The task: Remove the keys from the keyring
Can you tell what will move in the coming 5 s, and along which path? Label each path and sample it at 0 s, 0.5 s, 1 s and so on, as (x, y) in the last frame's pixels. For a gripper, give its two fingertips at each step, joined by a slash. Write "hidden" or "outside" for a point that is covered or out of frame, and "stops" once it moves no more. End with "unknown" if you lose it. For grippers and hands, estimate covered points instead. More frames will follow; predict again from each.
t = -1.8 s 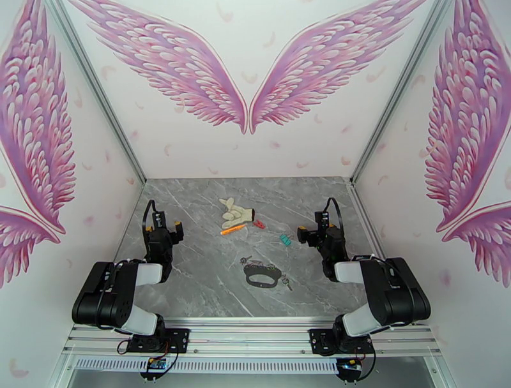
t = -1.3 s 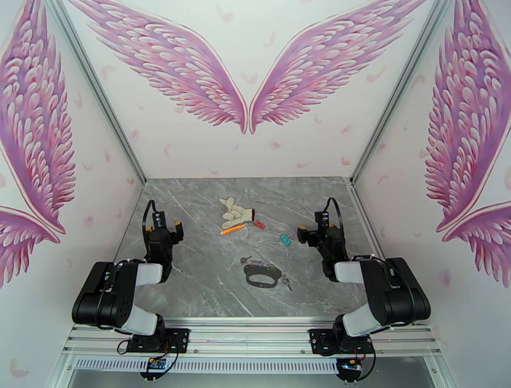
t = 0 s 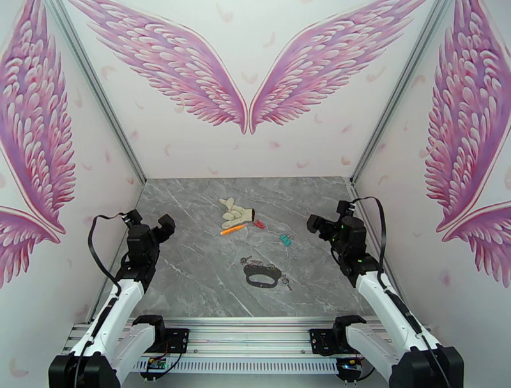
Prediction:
metal keyring plate with keys: (263, 273) (263, 273) (263, 273) (263, 273) (263, 274) (258, 271) (253, 261) (252, 244) (257, 234) (255, 231) (251, 232)
left gripper: (134, 216)/(168, 219) (181, 229)/(209, 238) (220, 246)/(240, 261) (232, 248)/(250, 262) (234, 247)/(252, 261) (228, 246)/(248, 260) (211, 247)/(236, 256) (216, 249)/(235, 258) (222, 240)/(237, 251) (233, 235)/(245, 244) (240, 231)/(250, 239)
right gripper: (311, 220)/(342, 216) (299, 238)/(325, 229) (284, 262)/(301, 248) (278, 271)/(287, 255) (277, 270)/(282, 258) (273, 266)/(275, 259) (262, 252)/(264, 249) (258, 235)/(259, 232) (254, 222)/(255, 219) stops

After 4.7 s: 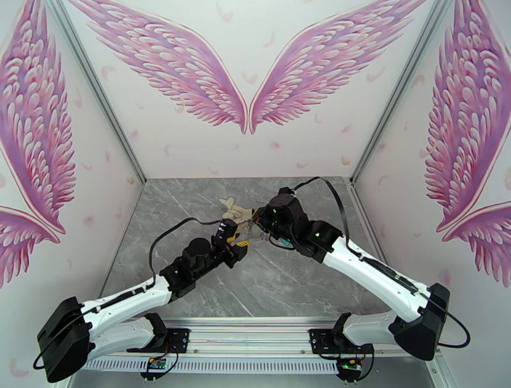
metal keyring plate with keys: (253, 230) (249, 233) (251, 236) (255, 234) (256, 231) (249, 230) (244, 236) (241, 237) (234, 236) (229, 233) (231, 230)
left gripper: (238, 233)/(248, 242) (242, 230)/(252, 237) (244, 226)/(254, 231) (249, 223)/(255, 228) (250, 224)/(253, 227) (250, 225)/(254, 229) (244, 229)/(247, 232) (237, 216)/(238, 220) (233, 214)/(234, 217) stops
right gripper: (252, 220)/(253, 217) (252, 220)/(253, 217) (252, 220)/(253, 217) (254, 221)/(255, 219) (254, 221)/(255, 219) (255, 221)/(256, 219) (251, 225)/(252, 217) (251, 222)/(253, 214) (249, 234)/(254, 220) (237, 240)/(243, 225) (231, 232)/(238, 219)

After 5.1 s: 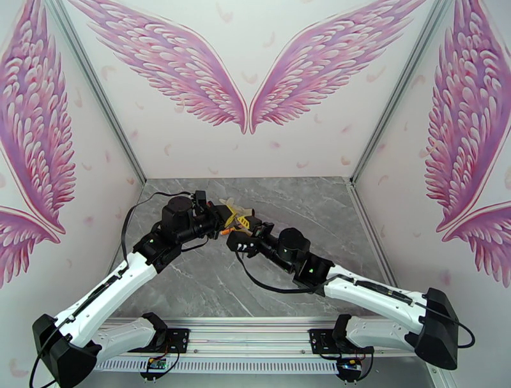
metal keyring plate with keys: (232, 230) (232, 232) (233, 234) (232, 228) (229, 242) (226, 249) (231, 244) (230, 247) (230, 250) (229, 251) (229, 256)
left gripper: (235, 212)/(236, 215) (236, 211)/(236, 213) (236, 212)/(237, 215) (235, 213)/(236, 216) (233, 221)/(233, 225) (225, 236)/(224, 239) (228, 239)/(227, 241) (229, 239)/(228, 241) (230, 239)/(229, 241) (227, 242)/(226, 244) (225, 243)/(224, 246)
right gripper: (231, 230)/(238, 217) (230, 226)/(236, 215) (232, 224)/(238, 213) (240, 226)/(248, 209) (245, 233)/(253, 214) (235, 238)/(241, 224) (232, 238)/(235, 227) (232, 237)/(234, 227) (232, 236)/(234, 227) (233, 240)/(234, 228) (229, 244)/(230, 230)

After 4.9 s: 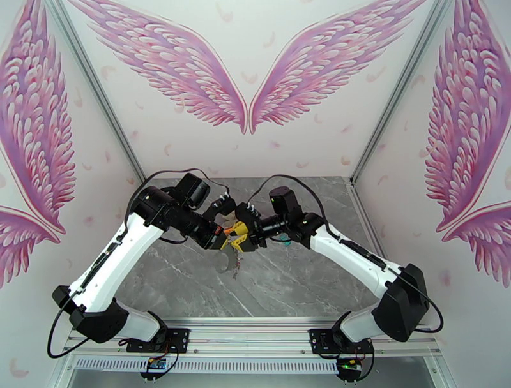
metal keyring plate with keys: (230, 258) (224, 251) (227, 249) (228, 251) (228, 252) (232, 246) (228, 248) (237, 241) (235, 246) (234, 250) (235, 253)
left gripper: (225, 244)/(224, 246) (224, 242)/(224, 244) (226, 240)/(225, 242) (226, 239)/(225, 241) (227, 238)/(226, 240) (234, 230)/(233, 233) (244, 204)/(244, 207) (217, 204)/(228, 212) (224, 212)/(231, 220) (231, 220)/(234, 228) (236, 227)/(237, 233)
right gripper: (231, 244)/(232, 230) (224, 245)/(226, 229) (228, 237)/(230, 227) (229, 236)/(231, 227) (230, 234)/(231, 229) (232, 230)/(233, 227) (229, 228)/(230, 226) (237, 226)/(238, 224) (237, 228)/(238, 225) (238, 230)/(238, 227) (239, 232)/(239, 229)

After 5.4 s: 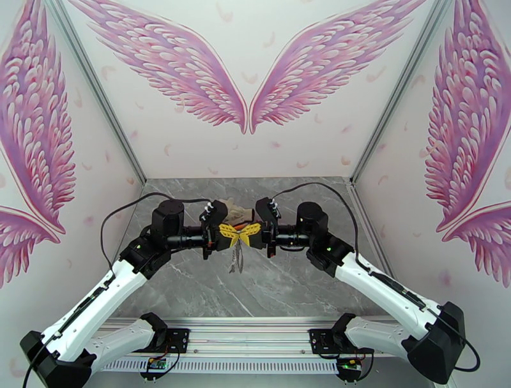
metal keyring plate with keys: (238, 254) (238, 241) (238, 228) (232, 230) (229, 230) (228, 228) (230, 228) (232, 231) (234, 234) (236, 238) (238, 242)
left gripper: (239, 232)/(239, 236) (237, 226)/(237, 229) (236, 220)/(236, 223) (230, 215)/(230, 218) (229, 213)/(230, 216) (229, 212)/(230, 216) (230, 213)/(231, 216) (231, 213)/(232, 216) (222, 213)/(226, 217) (211, 213)/(217, 217) (200, 213)/(208, 218)
right gripper: (240, 234)/(240, 231) (245, 235)/(248, 227) (250, 235)/(255, 224) (236, 241)/(242, 231) (230, 238)/(236, 229) (229, 231)/(235, 222) (230, 226)/(236, 218) (231, 224)/(234, 219) (232, 224)/(234, 220) stops

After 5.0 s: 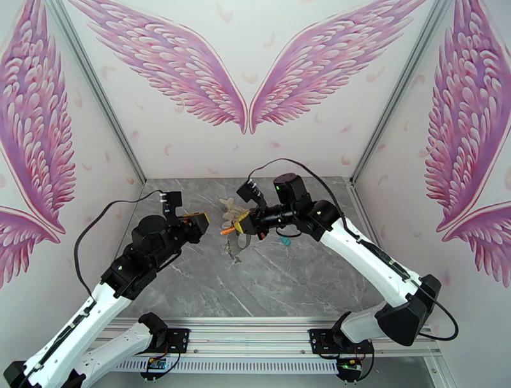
metal keyring plate with keys: (238, 242) (239, 246) (240, 250) (244, 252) (246, 251) (248, 251) (247, 252) (246, 251) (245, 250) (247, 251) (249, 253)
left gripper: (200, 213)/(208, 218) (217, 222)/(223, 229) (233, 229)/(236, 238) (241, 233)/(241, 240) (244, 234)/(244, 239) stops
right gripper: (235, 227)/(235, 224) (238, 230)/(238, 227) (241, 233)/(241, 230) (242, 234)/(242, 231) (244, 234)/(244, 232) (246, 235)/(246, 232) (249, 234)/(249, 231) (251, 231)/(251, 228) (252, 228)/(252, 225) (251, 236)/(253, 228) (249, 244)/(253, 232)

